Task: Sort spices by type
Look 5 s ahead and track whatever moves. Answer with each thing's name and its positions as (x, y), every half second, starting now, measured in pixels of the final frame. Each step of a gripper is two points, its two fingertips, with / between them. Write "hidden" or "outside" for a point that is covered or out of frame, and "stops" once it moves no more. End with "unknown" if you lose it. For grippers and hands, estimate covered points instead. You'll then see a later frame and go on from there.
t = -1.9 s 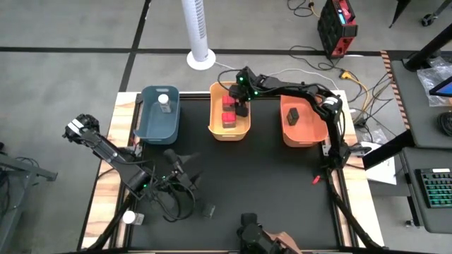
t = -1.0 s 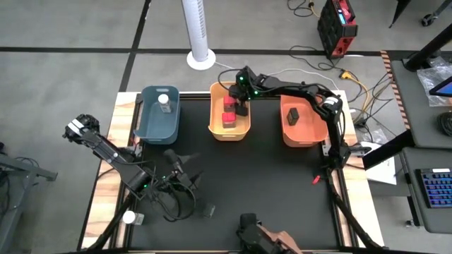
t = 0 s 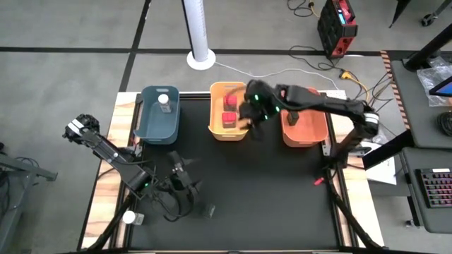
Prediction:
black-capped spice jar: (206, 210) (206, 210) (206, 210) hidden hidden hidden hidden hidden (208, 209) (219, 202) (238, 192)
left gripper: (198, 160)/(203, 181) (203, 173)/(208, 192) (208, 186)/(214, 203) (204, 197)/(211, 214) (198, 202)/(206, 220) (202, 201)/(206, 219) (204, 202)/(207, 217) (207, 204)/(208, 216) (209, 204)/(209, 215) (219, 198)/(220, 207) (237, 188)/(240, 197)
right gripper: (240, 128)/(241, 111) (252, 149)/(252, 134) (264, 170)/(264, 157) (268, 177)/(268, 166) (270, 178)/(270, 166) (272, 178)/(272, 165) (272, 178)/(272, 164) (272, 178)/(272, 163) (272, 178)/(272, 162) (264, 187)/(261, 169) (254, 194)/(250, 176)

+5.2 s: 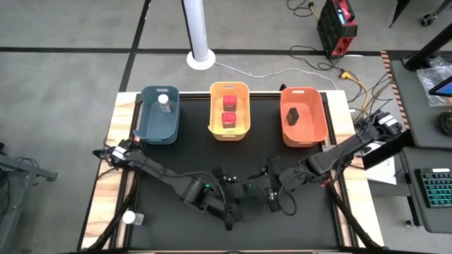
black-capped spice jar: (246, 189) (251, 181) (256, 173) (261, 164) (269, 168) (267, 180) (265, 183) (263, 183) (259, 179) stops
left gripper: (245, 185)/(247, 194) (244, 179)/(246, 191) (243, 173)/(245, 188) (242, 167)/(244, 186) (232, 165)/(233, 185) (241, 169)/(238, 188) (253, 174)/(249, 189) (258, 177)/(256, 189) (255, 175)/(255, 185) stops
right gripper: (251, 195)/(248, 178) (254, 187)/(253, 172) (258, 178)/(257, 166) (262, 169)/(262, 160) (270, 173)/(271, 164) (268, 185)/(269, 175) (267, 188)/(268, 178) (267, 189)/(267, 176) (267, 187)/(270, 169) (263, 185)/(266, 167) (260, 186)/(260, 169)

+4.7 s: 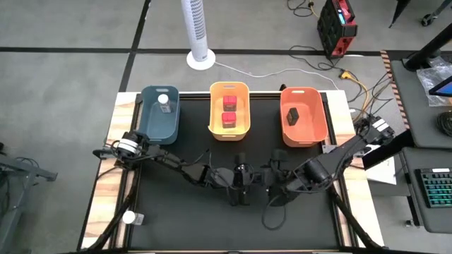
left gripper: (255, 174)/(255, 183) (255, 174)/(255, 183) (255, 174)/(255, 184) (257, 175)/(256, 184) (257, 175)/(257, 184) (260, 174)/(259, 184) (258, 172)/(258, 185) (258, 171)/(258, 188) (258, 171)/(258, 189) (250, 163)/(252, 183) (246, 158)/(249, 178)
right gripper: (261, 186)/(261, 167) (259, 186)/(260, 169) (259, 186)/(259, 170) (259, 186)/(260, 170) (260, 186)/(260, 171) (261, 186)/(262, 170) (262, 184)/(262, 171) (261, 183)/(261, 173) (262, 183)/(262, 173) (270, 160)/(270, 150) (298, 122)/(297, 113)

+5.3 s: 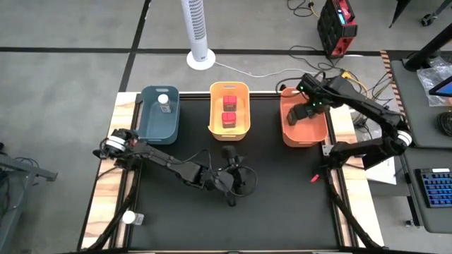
left gripper: (246, 157)/(249, 176) (243, 154)/(248, 174) (239, 154)/(244, 172) (237, 156)/(242, 172) (237, 156)/(242, 172) (235, 156)/(240, 172) (226, 161)/(231, 176) (217, 159)/(224, 175) (196, 169)/(203, 186) (165, 189)/(171, 204) (146, 204)/(156, 214)
right gripper: (309, 118)/(306, 109) (310, 127)/(306, 119) (309, 131)/(305, 123) (310, 132)/(304, 123) (311, 131)/(302, 120) (311, 120)/(302, 108) (292, 135)/(289, 120) (270, 159)/(271, 142) (260, 168)/(260, 151) (255, 172)/(256, 153) (254, 172)/(255, 153)

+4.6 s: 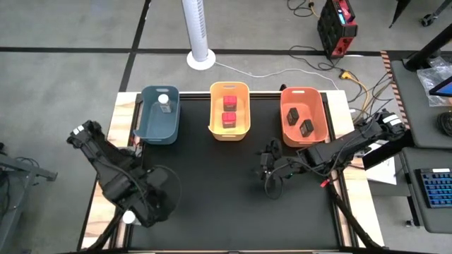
left gripper: (158, 193)/(164, 208) (143, 206)/(154, 216) (137, 211)/(149, 223) (137, 212)/(147, 226) (136, 212)/(146, 226) (136, 211)/(144, 226) (136, 210)/(141, 225) stops

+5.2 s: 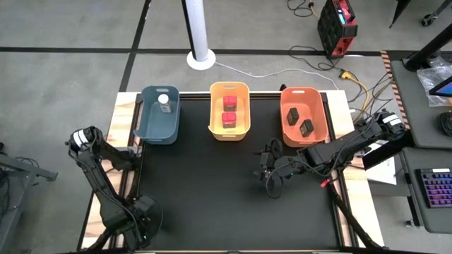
white-capped spice bottle: hidden (160, 219) (186, 167) (182, 131) (162, 114) (159, 114) (161, 119) stops
left gripper: (137, 212)/(141, 223) (157, 214)/(161, 225) (183, 162)/(186, 173) (179, 127)/(183, 137) (159, 110)/(163, 119) (156, 110)/(161, 118) (157, 116)/(165, 121) (156, 115)/(168, 120) (155, 113)/(170, 118) (155, 110)/(172, 116) (162, 132)/(174, 143)

